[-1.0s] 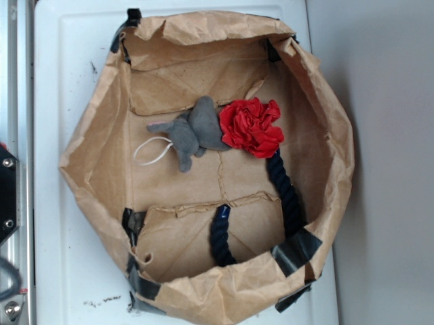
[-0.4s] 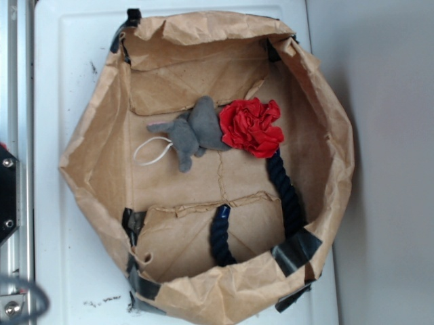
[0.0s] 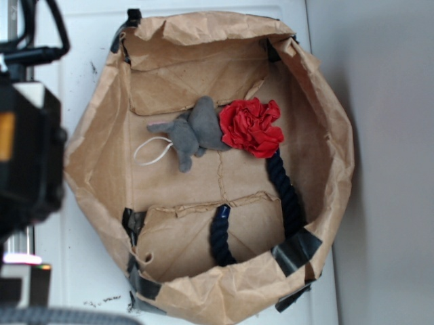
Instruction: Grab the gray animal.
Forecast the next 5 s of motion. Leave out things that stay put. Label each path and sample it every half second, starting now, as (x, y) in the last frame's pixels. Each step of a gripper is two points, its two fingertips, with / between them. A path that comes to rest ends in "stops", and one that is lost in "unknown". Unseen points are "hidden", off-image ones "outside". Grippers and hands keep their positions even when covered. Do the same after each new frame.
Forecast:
black robot gripper: (31, 261)/(31, 159) (96, 238)/(96, 142) (166, 196)/(173, 102) (173, 189)/(178, 96) (185, 183)/(187, 94) (203, 179)/(204, 96) (220, 175)/(220, 98) (219, 158)/(219, 113) (209, 156)/(209, 118) (180, 163)/(180, 105) (156, 166)/(156, 88)

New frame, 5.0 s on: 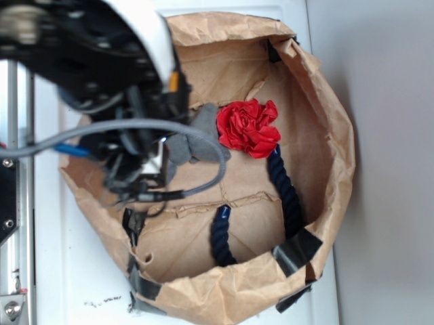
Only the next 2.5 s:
gray plush animal: (191, 140) (192, 140) (198, 137) (203, 134) hidden (186, 145)
black robot gripper: (156, 166)/(156, 88) (185, 163)/(185, 89) (200, 164)/(199, 96) (212, 164)/(210, 104) (210, 157)/(208, 118) (200, 162)/(198, 125)

